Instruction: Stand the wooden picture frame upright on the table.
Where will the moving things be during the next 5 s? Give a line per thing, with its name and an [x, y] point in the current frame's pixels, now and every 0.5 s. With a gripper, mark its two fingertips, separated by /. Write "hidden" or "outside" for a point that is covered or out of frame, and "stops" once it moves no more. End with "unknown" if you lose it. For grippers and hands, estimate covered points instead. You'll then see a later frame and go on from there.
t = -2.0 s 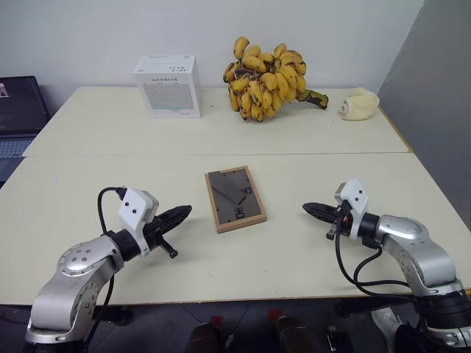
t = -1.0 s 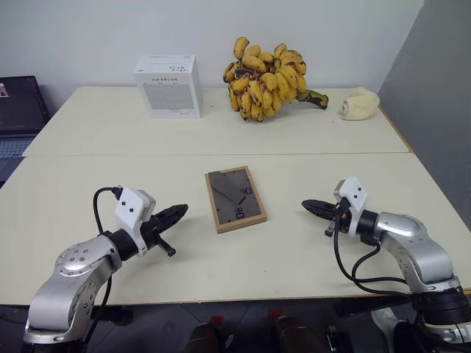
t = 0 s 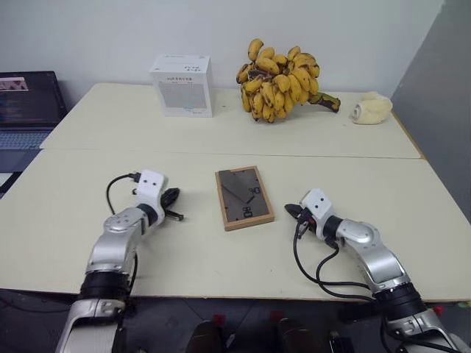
wooden picture frame: [244, 198] [247, 198] [245, 198] [238, 199] [238, 199] [238, 199] [239, 199] [236, 199] [233, 199] [236, 200] [232, 195]
left gripper: [179, 190]/[177, 193] [213, 182]/[211, 185] [218, 185]/[216, 188] [204, 205]/[201, 207] [213, 217]/[209, 221] [217, 214]/[209, 222] [220, 211]/[211, 220] [221, 208]/[212, 219] [222, 206]/[213, 217] [223, 204]/[214, 217] [229, 204]/[219, 214]
right gripper: [285, 207]/[286, 205] [278, 214]/[279, 212] [277, 215]/[278, 213] [291, 213]/[292, 211] [294, 212]/[295, 210] [291, 211]/[292, 209] [281, 213]/[282, 211] [264, 218]/[266, 216] [262, 218]/[264, 215] [276, 213]/[278, 211] [256, 210]/[258, 208]

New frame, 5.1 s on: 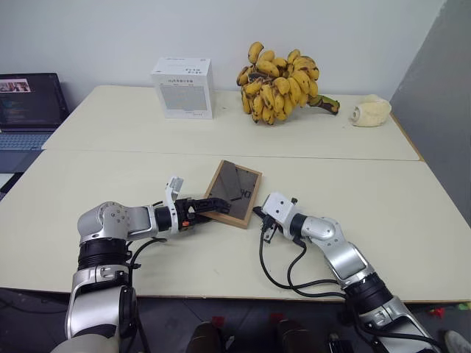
wooden picture frame: [231, 193] [233, 192] [238, 190] [230, 151] [241, 143] [246, 144] [246, 140] [246, 133] [245, 135] [246, 148] [247, 160]
left gripper: [230, 204]/[220, 214] [228, 204]/[221, 211] [226, 200]/[220, 207] [217, 171]/[213, 177] [226, 168]/[221, 174] [230, 169]/[225, 175] [229, 164]/[224, 170] [228, 156]/[224, 162] [227, 157]/[223, 163] [227, 166]/[222, 172] [226, 175]/[221, 181]
right gripper: [252, 210]/[254, 207] [260, 209]/[261, 207] [264, 210]/[266, 207] [299, 146]/[300, 144] [273, 129]/[281, 120] [252, 133]/[269, 120] [245, 131]/[268, 116] [254, 133]/[276, 116] [272, 145]/[297, 121] [277, 162]/[294, 139] [281, 179]/[291, 156]

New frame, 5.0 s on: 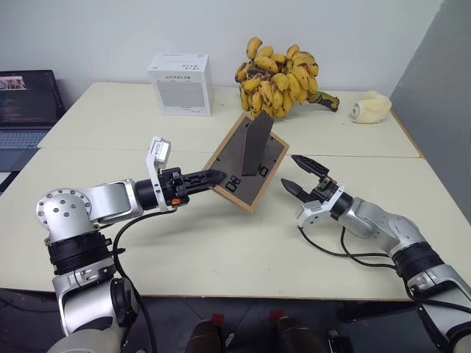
wooden picture frame: [247, 160] [247, 162] [249, 159] [249, 157] [247, 156] [237, 152] [207, 161] [207, 185] [212, 190] [213, 191] [215, 192]
left gripper: [226, 175]/[221, 181] [226, 176]/[221, 182] [228, 173]/[223, 179] [229, 172]/[223, 179] [226, 172]/[219, 180] [198, 179]/[197, 187] [143, 216]/[164, 229] [142, 203]/[165, 216] [148, 199]/[171, 213] [153, 198]/[176, 212] [159, 196]/[181, 211]
right gripper: [281, 179]/[291, 156] [274, 169]/[283, 143] [274, 163]/[278, 145] [274, 160]/[277, 146] [273, 161]/[276, 146] [263, 164]/[266, 150] [228, 190]/[232, 179] [225, 212]/[228, 201] [227, 219]/[231, 208] [230, 225]/[235, 211] [232, 230]/[239, 213]

